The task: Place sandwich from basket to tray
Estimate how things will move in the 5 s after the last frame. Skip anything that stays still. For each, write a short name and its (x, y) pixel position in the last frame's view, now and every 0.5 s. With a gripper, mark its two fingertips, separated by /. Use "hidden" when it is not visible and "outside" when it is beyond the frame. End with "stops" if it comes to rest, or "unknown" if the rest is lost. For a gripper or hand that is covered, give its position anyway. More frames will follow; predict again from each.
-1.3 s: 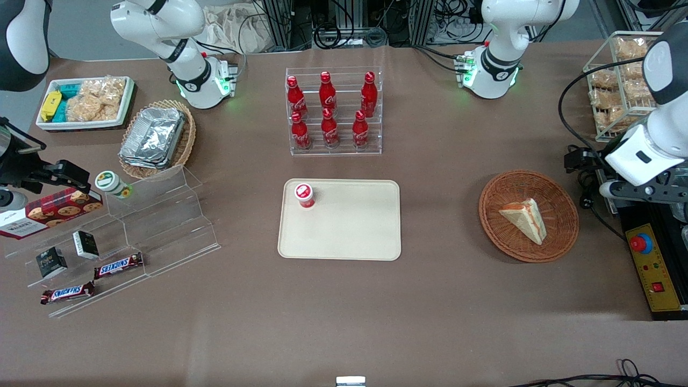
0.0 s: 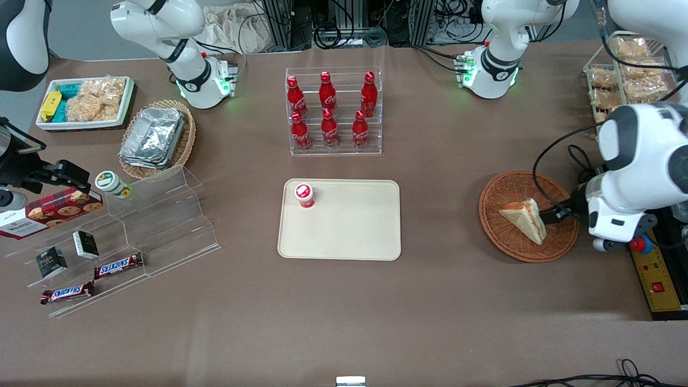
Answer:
triangular wrapped sandwich: (525, 219) (525, 219) (525, 219) (525, 219) (525, 219) (526, 218) (517, 217) (484, 216) (427, 216) hidden hidden
gripper: (548, 219)/(577, 202) (536, 225)/(554, 201) (538, 226)/(553, 201) (539, 229)/(554, 204) (528, 228)/(543, 203) (529, 226)/(537, 214) (550, 218)/(555, 213) (485, 213)/(493, 211) (393, 216)/(400, 216) (377, 213)/(387, 212) (389, 236)/(419, 230)

